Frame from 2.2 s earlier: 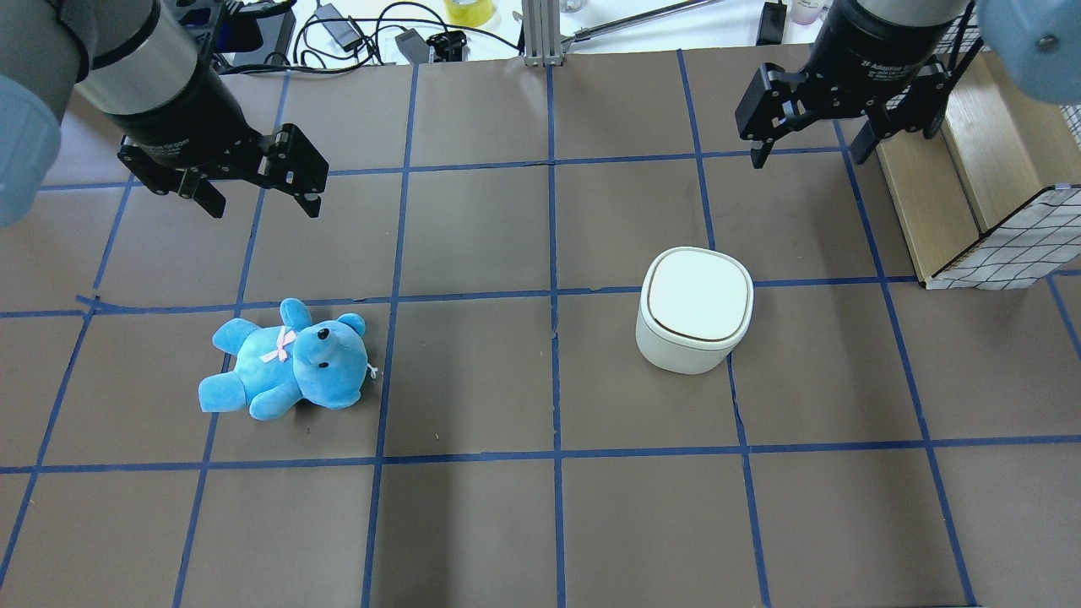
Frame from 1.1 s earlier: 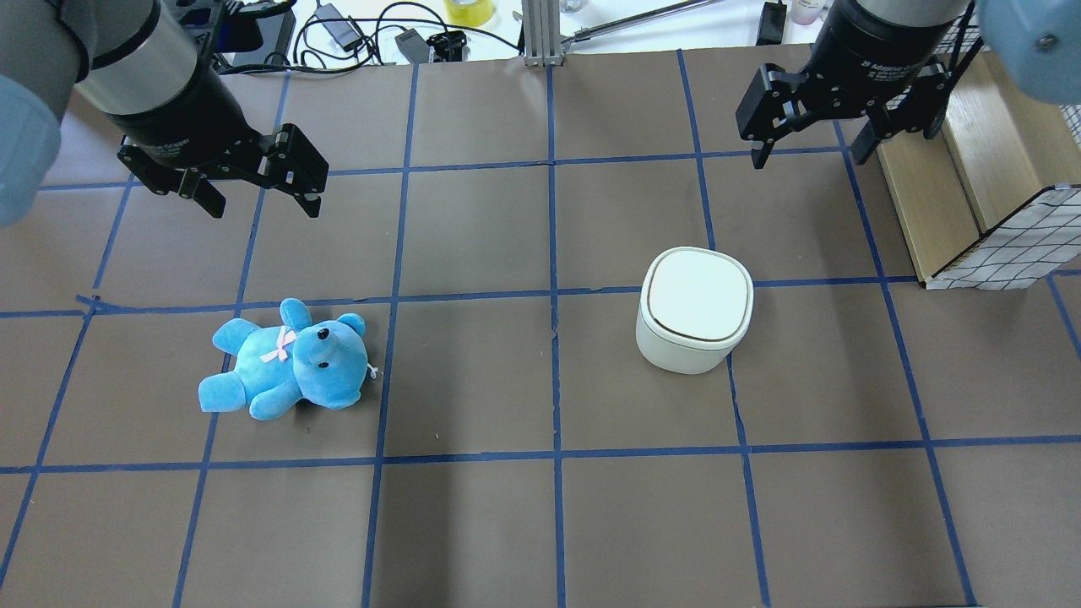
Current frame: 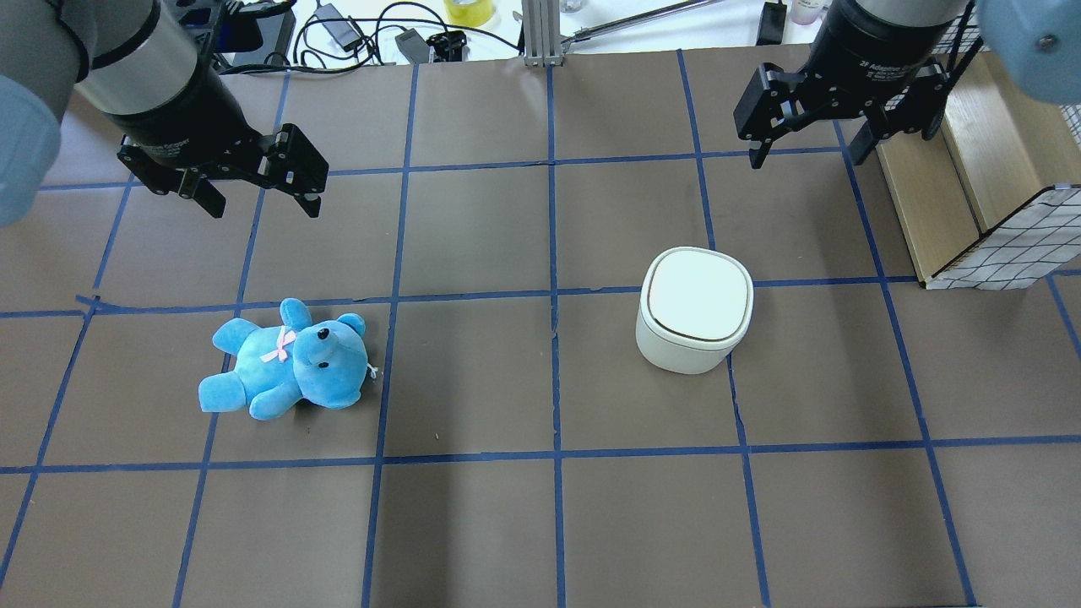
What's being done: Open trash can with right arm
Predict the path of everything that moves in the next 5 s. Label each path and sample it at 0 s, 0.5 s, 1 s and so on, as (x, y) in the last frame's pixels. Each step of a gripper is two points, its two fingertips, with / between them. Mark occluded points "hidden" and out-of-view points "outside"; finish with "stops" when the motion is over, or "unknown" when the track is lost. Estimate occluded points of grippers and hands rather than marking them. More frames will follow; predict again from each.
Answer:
right gripper: (755, 165)/(855, 162) (746, 167)/(832, 168) (738, 172)/(809, 177) (725, 226)/(763, 230) (715, 276)/(722, 279) (723, 284)/(730, 285) (717, 291)/(724, 293) (714, 303)/(721, 305) (717, 302)/(724, 304) (724, 284)/(739, 285) (731, 251)/(771, 250)

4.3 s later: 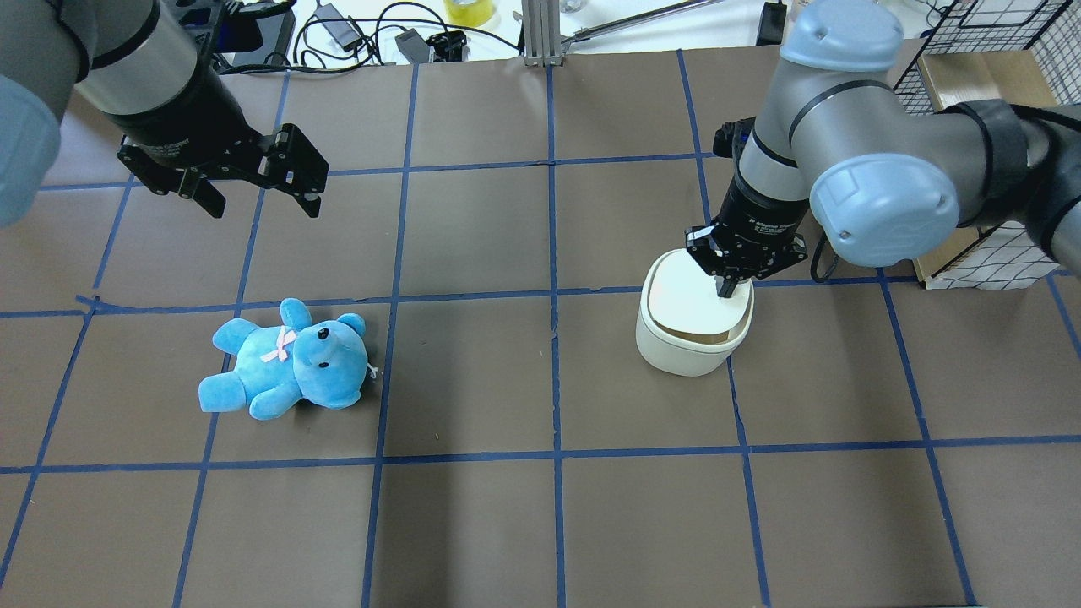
right gripper: (721, 296)/(728, 297) (728, 263)/(760, 262) (736, 230)/(792, 227) (743, 197)/(824, 192) (768, 181)/(863, 167) (778, 181)/(876, 169) (779, 157)/(878, 147) (777, 152)/(877, 144) (772, 169)/(874, 162) (762, 173)/(862, 167) (760, 174)/(860, 167)

